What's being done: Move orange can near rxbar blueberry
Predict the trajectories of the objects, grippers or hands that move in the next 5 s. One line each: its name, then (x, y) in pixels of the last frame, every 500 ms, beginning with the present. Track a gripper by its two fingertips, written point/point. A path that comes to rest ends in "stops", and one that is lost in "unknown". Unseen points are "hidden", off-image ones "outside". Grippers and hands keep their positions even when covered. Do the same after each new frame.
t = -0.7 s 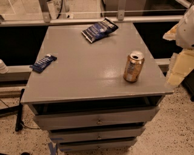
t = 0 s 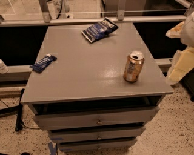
orange can: (134, 67) (134, 67) (134, 67) (134, 67) (133, 67) (131, 66) (128, 62) (124, 58) (111, 53) (90, 49) (70, 46)
white gripper with yellow fingers: (169, 82)/(166, 35) (162, 79)/(165, 39) (153, 80)/(157, 45) (141, 81)/(146, 50) (131, 77)/(138, 54) (124, 71)/(131, 54) (120, 66)/(127, 51) (117, 62)/(123, 47) (103, 56)/(109, 42) (82, 52)/(88, 38) (63, 49)/(68, 36)

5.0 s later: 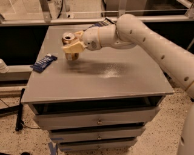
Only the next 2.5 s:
orange can: (70, 46) (64, 46) (62, 46) stops
white gripper with yellow fingers: (63, 49)/(68, 36) (57, 48)/(61, 36) (54, 48)/(59, 36) (54, 48)/(58, 37) (54, 53)/(58, 36) (54, 58)/(59, 36)

